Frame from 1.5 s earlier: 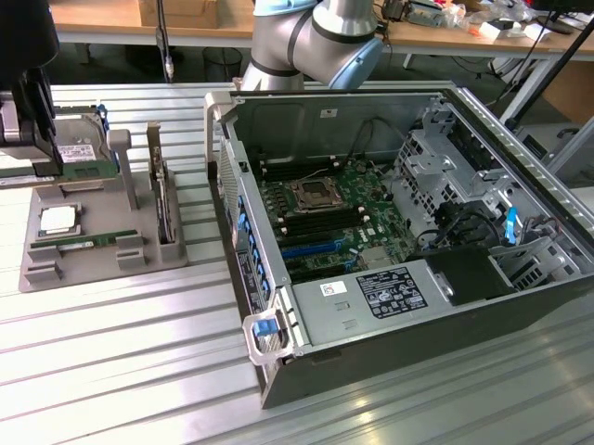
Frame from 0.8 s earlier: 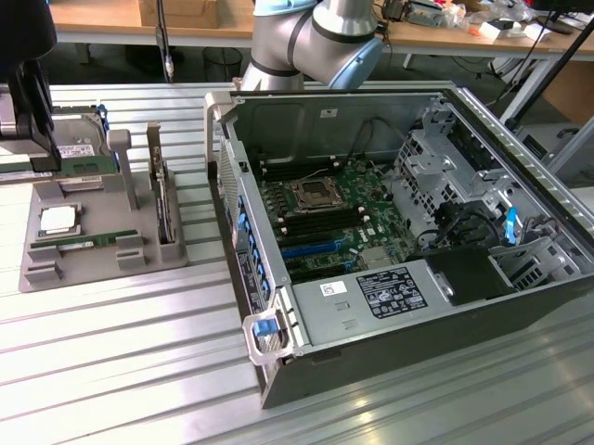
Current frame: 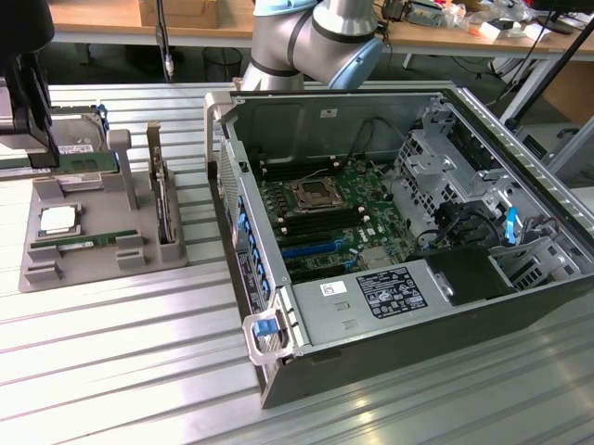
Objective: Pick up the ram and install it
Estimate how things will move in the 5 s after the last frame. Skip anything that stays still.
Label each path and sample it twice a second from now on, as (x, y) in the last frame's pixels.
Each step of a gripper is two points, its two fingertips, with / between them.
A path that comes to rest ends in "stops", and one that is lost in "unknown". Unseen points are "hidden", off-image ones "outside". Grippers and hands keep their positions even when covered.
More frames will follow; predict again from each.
green RAM stick: (44, 165) (42, 163) (41, 160) (39, 158) (40, 158) (43, 158) (50, 157) (54, 157) (57, 157) (61, 157) (70, 157)
gripper: (47, 159)/(47, 161) (46, 156)/(46, 158) (45, 154)/(45, 156) (44, 150)/(44, 153) (44, 150)/(43, 152) (51, 150)/(51, 152) (60, 149)/(60, 151) (63, 149)/(63, 151) (65, 149)/(65, 151) (68, 149)/(68, 151) (75, 149)/(75, 151)

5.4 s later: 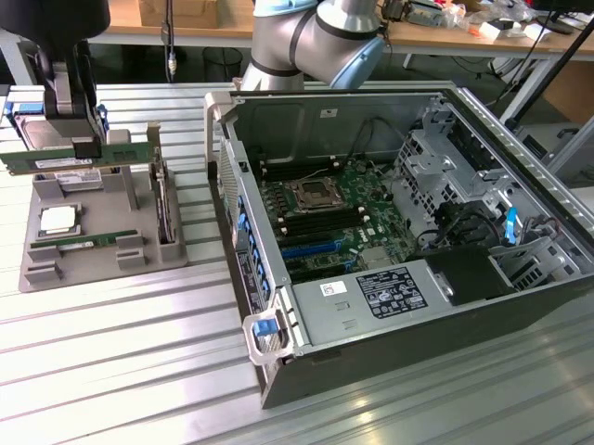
green RAM stick: (79, 158) (81, 158) (83, 158) (87, 159) (91, 159) (99, 159) (109, 159) (119, 158) (129, 157) (139, 156) (147, 156)
gripper: (90, 150)/(90, 152) (92, 150)/(92, 152) (94, 150)/(95, 152) (98, 151)/(99, 153) (103, 151)/(103, 153) (109, 151)/(109, 153) (118, 151)/(118, 153) (128, 151)/(128, 152) (138, 150)/(139, 152) (149, 149)/(150, 151) (156, 149)/(156, 151)

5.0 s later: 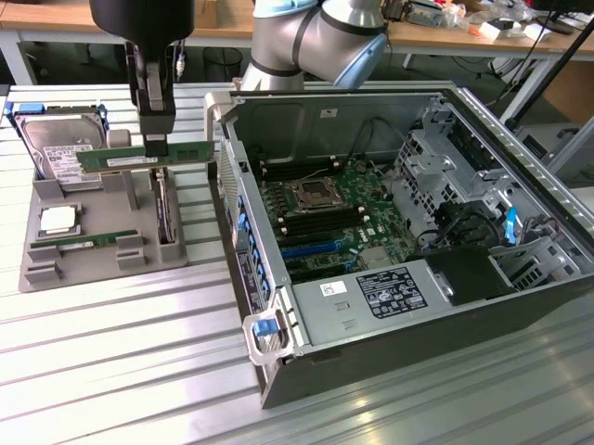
green RAM stick: (147, 156) (156, 155) (165, 155) (174, 155) (182, 155) (190, 154) (198, 153) (207, 153) (217, 152) (224, 152) (228, 152)
gripper: (156, 149)/(156, 151) (165, 149)/(166, 150) (174, 148)/(175, 150) (182, 148)/(183, 149) (191, 147)/(192, 149) (198, 147)/(199, 149) (206, 146)/(206, 148) (215, 146)/(216, 148) (224, 146)/(225, 147) (231, 145)/(231, 147) (235, 145)/(235, 147)

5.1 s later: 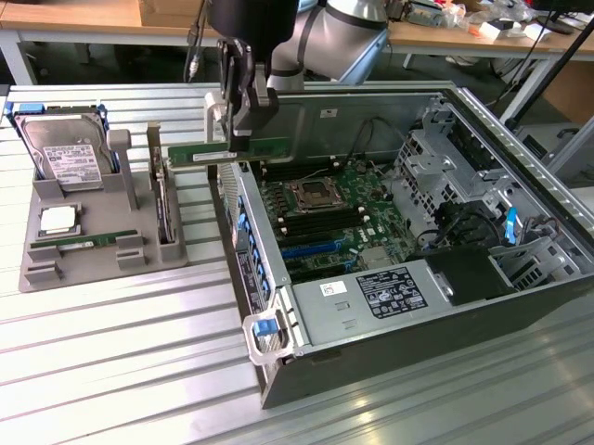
green RAM stick: (229, 152) (234, 152) (238, 151) (245, 151) (251, 151) (258, 150) (265, 150) (273, 149) (280, 149) (287, 149) (294, 148)
gripper: (236, 145)/(237, 147) (242, 145)/(243, 146) (247, 144)/(247, 146) (253, 144)/(254, 146) (258, 144)/(259, 146) (265, 144)/(266, 145) (271, 143)/(272, 145) (280, 143)/(281, 144) (288, 142)/(289, 144) (293, 142)/(294, 144) (299, 142)/(300, 143)

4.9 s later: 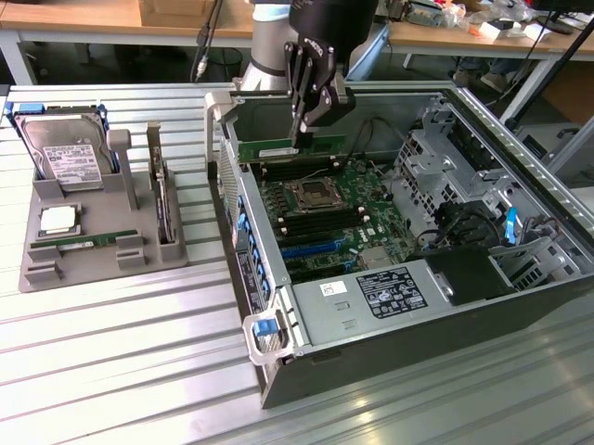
green RAM stick: (292, 148) (298, 148) (305, 147) (310, 147) (317, 147) (323, 147) (330, 146) (336, 146) (343, 146) (349, 146) (355, 146)
gripper: (298, 142)/(299, 143) (306, 141)/(307, 143) (312, 141)/(313, 143) (319, 141)/(320, 142) (324, 141)/(325, 142) (329, 140)/(330, 142) (336, 140)/(337, 142) (342, 140)/(343, 141) (348, 140)/(349, 141) (356, 139)/(357, 141) (361, 139)/(363, 141)

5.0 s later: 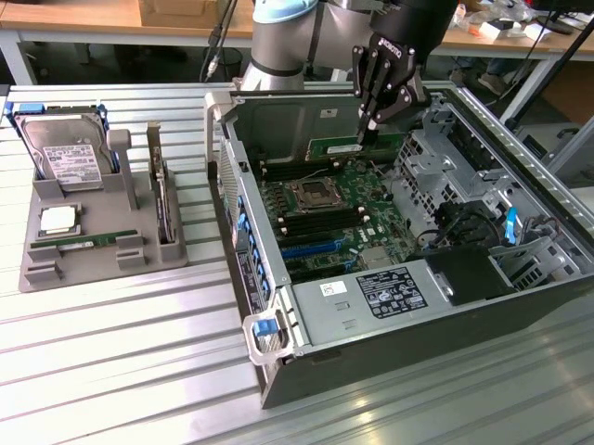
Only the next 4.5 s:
green RAM stick: (355, 146) (361, 146) (365, 145) (370, 145) (376, 145) (380, 144) (385, 144) (391, 144) (397, 144) (403, 144)
gripper: (361, 139)/(363, 141) (367, 139)/(368, 140) (372, 139)/(373, 140) (377, 139)/(378, 140) (382, 138)/(383, 140) (387, 138)/(388, 140) (393, 138)/(394, 139) (398, 138)/(400, 139) (406, 137)/(407, 139) (409, 137)/(410, 139)

